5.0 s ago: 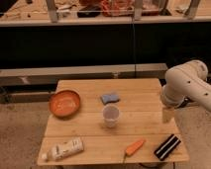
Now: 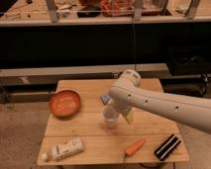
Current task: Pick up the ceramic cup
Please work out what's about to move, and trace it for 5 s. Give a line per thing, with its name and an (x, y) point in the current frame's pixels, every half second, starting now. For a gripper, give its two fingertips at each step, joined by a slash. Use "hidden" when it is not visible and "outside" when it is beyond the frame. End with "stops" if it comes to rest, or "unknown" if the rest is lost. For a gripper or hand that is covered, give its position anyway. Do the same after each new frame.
translucent cup: (111, 116) (111, 116) (110, 116) (110, 116) (110, 116) (110, 116) (109, 116) (109, 116) (109, 116) (107, 116) (105, 116)
robot's right gripper: (128, 124)/(108, 108) (126, 124)/(105, 110) (124, 124)/(103, 111) (122, 124)/(101, 113) (120, 125)/(99, 114) (118, 126)/(97, 116) (116, 127)/(95, 118) (115, 128)/(94, 120) (114, 129)/(93, 122) (112, 130)/(92, 123) (108, 130)/(94, 126)

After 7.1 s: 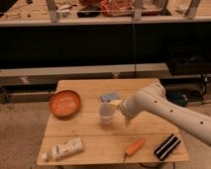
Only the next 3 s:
translucent cup: (107, 114) (107, 114) (107, 114) (107, 113) (108, 112) (109, 110) (110, 106)
robot's right gripper: (124, 126)/(108, 108) (121, 125)/(105, 108) (119, 127)/(102, 111) (113, 127)/(104, 119) (110, 123)/(108, 122) (110, 121)/(109, 120) (114, 119)/(108, 114)

